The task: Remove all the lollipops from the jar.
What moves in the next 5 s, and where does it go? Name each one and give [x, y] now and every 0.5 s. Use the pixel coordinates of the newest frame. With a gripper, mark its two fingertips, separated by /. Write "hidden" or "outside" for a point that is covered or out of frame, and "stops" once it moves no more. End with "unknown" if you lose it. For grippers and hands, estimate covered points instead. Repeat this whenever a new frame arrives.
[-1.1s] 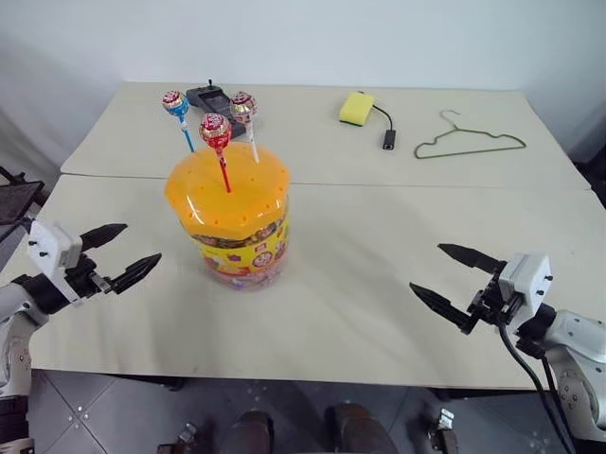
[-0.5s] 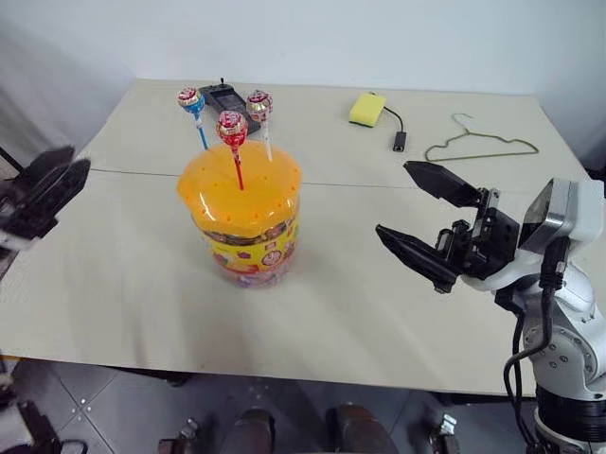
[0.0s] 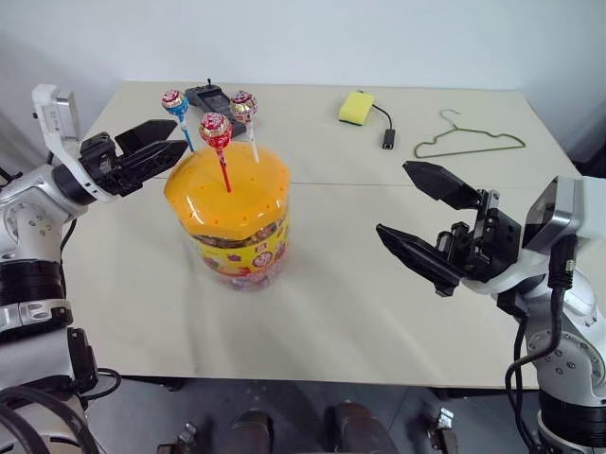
blue lollipop: [179, 116] [128, 69] [78, 93] [59, 239] [56, 295] [45, 304] [44, 300] [46, 298] [50, 295] [53, 294] [56, 293]
pink lollipop with white stick: [247, 121] [239, 120] [232, 120] [237, 119] [232, 119] [218, 122] [217, 124] [256, 65] [302, 84] [339, 180] [375, 275]
red lollipop: [219, 147] [211, 147] [204, 149] [208, 147] [203, 146] [187, 150] [183, 153] [190, 151] [194, 150] stops
left gripper: [177, 122]/[188, 143] [138, 69]/[145, 79] [93, 91]/[101, 95] [71, 239]/[88, 243] [67, 253]/[91, 263] [108, 166]/[118, 190] [100, 180]/[109, 203] [77, 168]/[83, 179] [57, 174]/[62, 181] [46, 193]/[51, 208] [34, 213]/[40, 235]
right gripper: [402, 164]/[376, 225] [389, 165]/[365, 235] [369, 181]/[354, 257] [344, 223]/[345, 293] [317, 183]/[309, 234] [248, 130]/[229, 166] [215, 144]/[207, 164] [233, 83]/[229, 93] [267, 68]/[265, 83] [294, 106]/[295, 137] [322, 145]/[325, 191]

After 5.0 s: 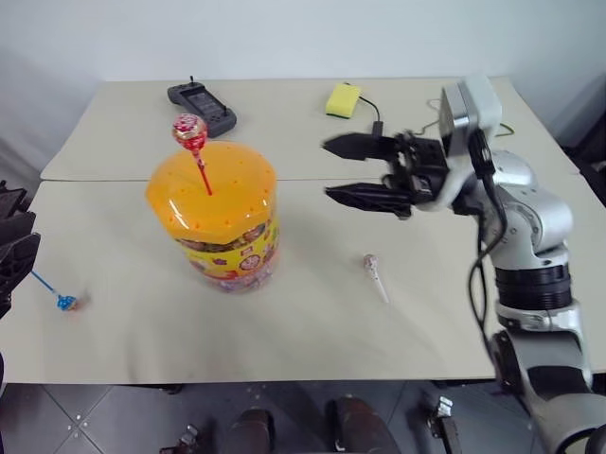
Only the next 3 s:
blue lollipop: [56, 293] [51, 296] [46, 301] [50, 296] [53, 294] stops
pink lollipop with white stick: [375, 275] [362, 282] [353, 283] [359, 285] stops
red lollipop: [195, 149] [190, 153] [184, 138] [314, 146] [423, 184] [464, 228] hidden
left gripper: [34, 213]/[40, 235] [65, 191]/[63, 219] [69, 197]/[67, 224] [112, 237]/[108, 281] [132, 267]/[136, 315] [119, 273]/[138, 308] [108, 275]/[145, 299]
right gripper: [322, 145]/[325, 191] [192, 156]/[187, 205] [175, 158]/[171, 175] [304, 163]/[302, 168] [404, 179]/[399, 194] [428, 189]/[418, 224] [390, 236]/[387, 288]

